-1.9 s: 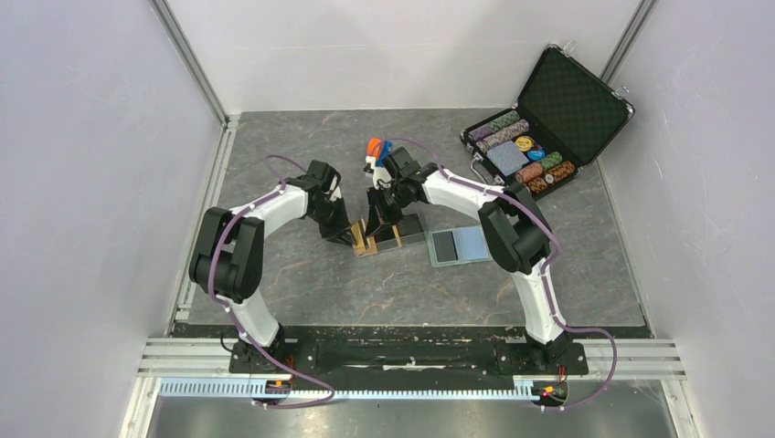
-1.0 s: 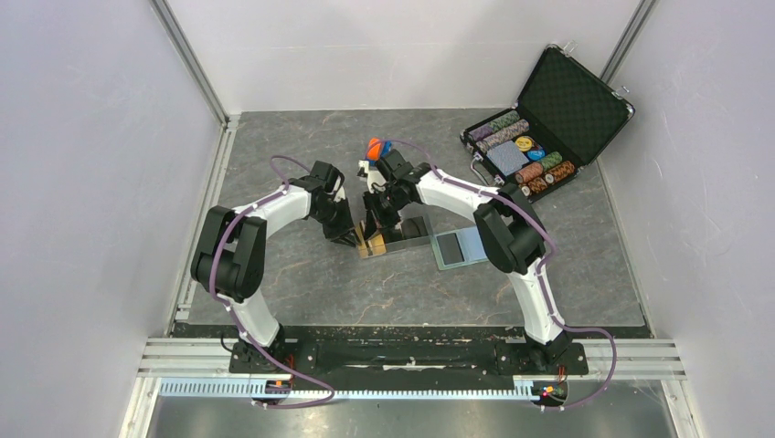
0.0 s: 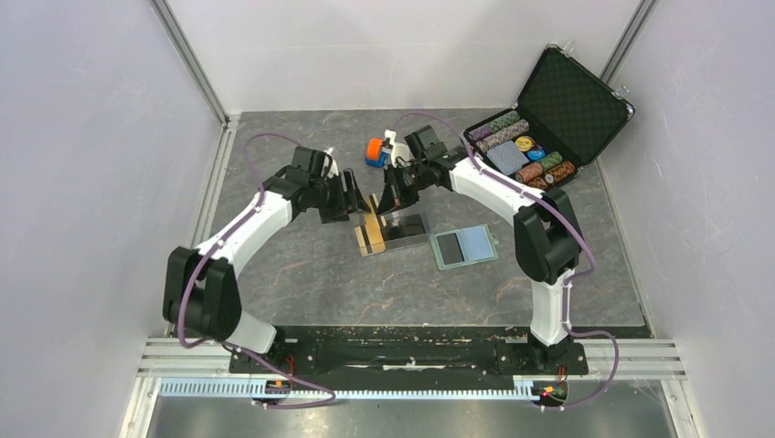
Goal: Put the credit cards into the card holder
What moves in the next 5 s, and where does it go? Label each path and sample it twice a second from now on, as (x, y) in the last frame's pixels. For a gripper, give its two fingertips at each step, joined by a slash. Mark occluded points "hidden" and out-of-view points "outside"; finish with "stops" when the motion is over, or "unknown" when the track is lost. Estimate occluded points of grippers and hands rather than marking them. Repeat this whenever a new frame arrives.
orange card with black stripe: (373, 220) (391, 193) (391, 191) (392, 189) (392, 188) (391, 206) (391, 218) stops
orange card with black stripe: (373, 219) (391, 193) (391, 191) (392, 189) (392, 188) (391, 206) (391, 218) (391, 219) (391, 218) (393, 214) (393, 211)
robot's left gripper: (350, 217)/(369, 211) (373, 204)/(384, 197) (390, 193)/(390, 193) (390, 193)/(390, 193) (390, 187)/(390, 187) (389, 204)/(389, 204) (388, 217)/(388, 217) (388, 218)/(388, 218) (388, 219)/(388, 219) (389, 213)/(389, 213) (390, 209)/(390, 209)
robot's right gripper: (379, 213)/(379, 213) (399, 194)/(399, 194) (395, 193)/(400, 196) (405, 183)/(413, 189) (408, 187)/(408, 192) (405, 181)/(409, 184) (399, 195)/(402, 197) stops

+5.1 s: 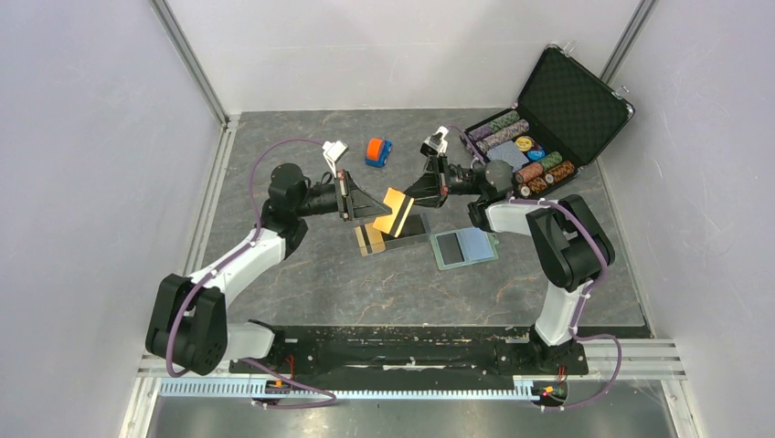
orange card with black stripe: (394, 213) (392, 214) (396, 223) (420, 260) (435, 276) (442, 276) stops
orange card with black stripe: (394, 211) (393, 213) (395, 210) (402, 207) (415, 214) (430, 227) (429, 227) (427, 227) (423, 226) (410, 225) (395, 221)
robot's left gripper: (390, 209)/(390, 209) (387, 208)/(387, 208) (387, 218)/(387, 217) (386, 226)/(386, 226) (384, 229)/(388, 227) (395, 231)/(400, 228) (410, 231)/(417, 227) (424, 223)/(424, 223) (421, 224)/(421, 224) (404, 221)/(404, 221) (386, 218)/(386, 218)
robot's right gripper: (398, 200)/(398, 200) (395, 195)/(395, 195) (401, 193)/(401, 193) (407, 187)/(407, 187) (416, 201)/(416, 201) (435, 215)/(435, 215) (434, 215)/(434, 215) (432, 214)/(432, 214) (433, 223)/(447, 224) (434, 227)/(448, 229) (439, 232)/(456, 234)

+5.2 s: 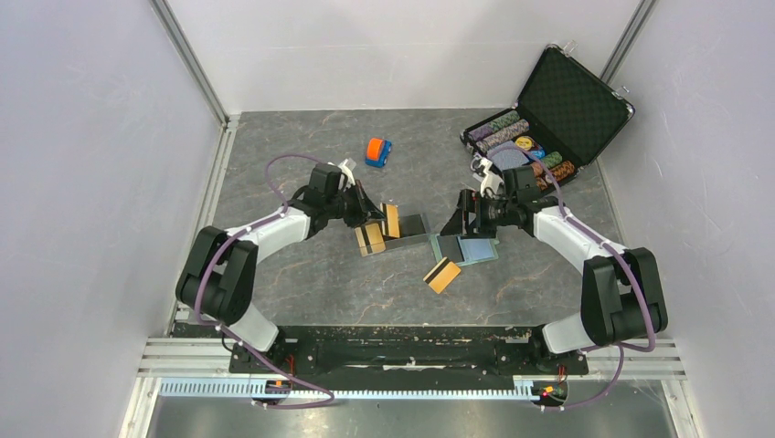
orange card with black stripe: (442, 276) (442, 276) (442, 276) (442, 276) (442, 276) (443, 276) (444, 275) (448, 269) (454, 251) (461, 234) (456, 224)
robot's left gripper: (386, 217)/(386, 217) (377, 223)/(388, 218) (383, 225)/(396, 222) (425, 261)/(434, 262) (422, 270)/(431, 271) (425, 270)/(430, 271) (432, 271)/(433, 271) (437, 271)/(437, 271) (437, 271)/(439, 271) (435, 254)/(449, 255) (428, 209)/(438, 206)
robot's right gripper: (442, 233)/(460, 235) (444, 235)/(463, 237) (453, 254)/(474, 257) (459, 273)/(477, 280) (456, 274)/(469, 283) (452, 272)/(463, 281) (449, 270)/(458, 278) (449, 273)/(454, 277) (451, 278)/(451, 278) (462, 239)/(462, 239) (460, 228)/(460, 228)

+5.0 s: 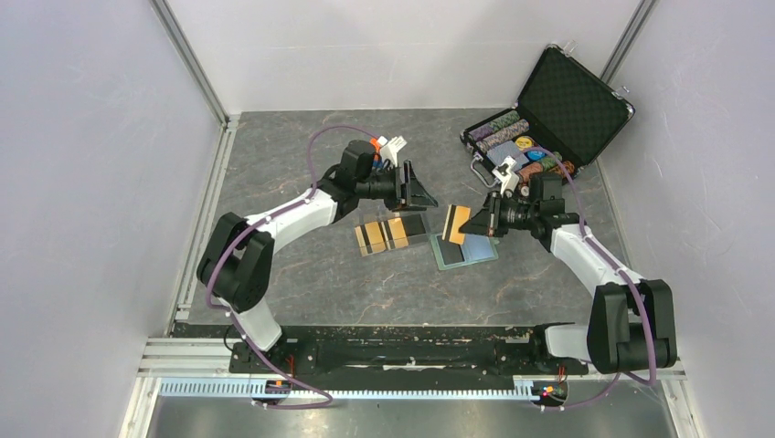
orange card with black stripe: (457, 224) (454, 223) (452, 225) (451, 229) (437, 240) (441, 249) (446, 257) (449, 258) stops
green and blue card holder: (464, 247) (464, 247) (464, 247) (464, 247) (464, 247) (461, 256) (459, 265) (459, 266) (458, 266) (455, 268) (452, 269)
robot's left gripper: (427, 208)/(437, 205) (435, 224)/(442, 221) (446, 228)/(449, 227) (446, 228)/(446, 228) (432, 240)/(432, 240) (432, 245)/(432, 245) (442, 256)/(442, 256) (449, 256)/(449, 256) (452, 256)/(452, 256) (452, 259)/(452, 259) (449, 264)/(449, 264)
robot's right gripper: (460, 229)/(460, 229) (457, 229)/(457, 229) (456, 231)/(456, 231) (454, 227)/(465, 228) (462, 211)/(483, 214) (455, 231)/(466, 232) (460, 244)/(474, 245) (477, 255)/(491, 257) (484, 272)/(497, 275) (482, 273)/(490, 276) (482, 274)/(488, 276)

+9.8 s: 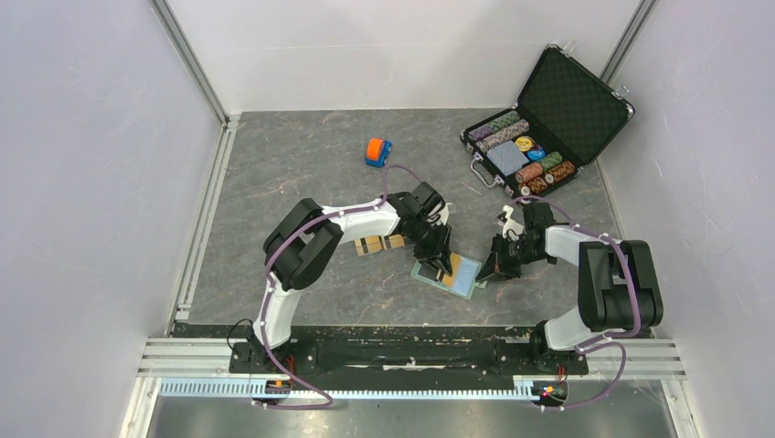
orange card with black stripe: (448, 269) (449, 270) (451, 271) (451, 271) (451, 270) (450, 268) (453, 266) (460, 265) (467, 263) (474, 261) (475, 262)
orange card with black stripe: (392, 235) (392, 235) (392, 235) (391, 235) (391, 235) (390, 234) (387, 232) (384, 231) (381, 229) (376, 225) (373, 223)
orange card with black stripe: (368, 240) (368, 240) (368, 240) (367, 240) (367, 240) (366, 240) (363, 239) (361, 238) (359, 238) (355, 236) (352, 235)
green and blue card holder: (447, 271) (447, 272) (447, 273) (448, 273) (449, 272) (449, 270) (451, 268) (453, 265) (456, 261) stops
clear card tray: (390, 233) (390, 233) (390, 233) (389, 233) (389, 233) (387, 233) (385, 231) (382, 229) (379, 228) (373, 224) (371, 221)
robot's left gripper: (446, 274)/(451, 274) (451, 275)/(451, 275) (450, 279)/(450, 279) (448, 277)/(448, 277) (457, 276)/(457, 276) (441, 273)/(456, 274) (437, 267)/(454, 271) (448, 272)/(458, 274) (440, 272)/(459, 277) (408, 245)/(429, 247) (433, 251)/(448, 253)
robot's right gripper: (477, 279)/(477, 279) (477, 279)/(478, 279) (479, 279)/(479, 279) (480, 276)/(480, 276) (480, 275)/(481, 275) (480, 274)/(481, 274) (480, 274)/(481, 274) (480, 274)/(481, 274) (482, 270)/(482, 270) (490, 263)/(492, 263) (490, 244)/(496, 245)

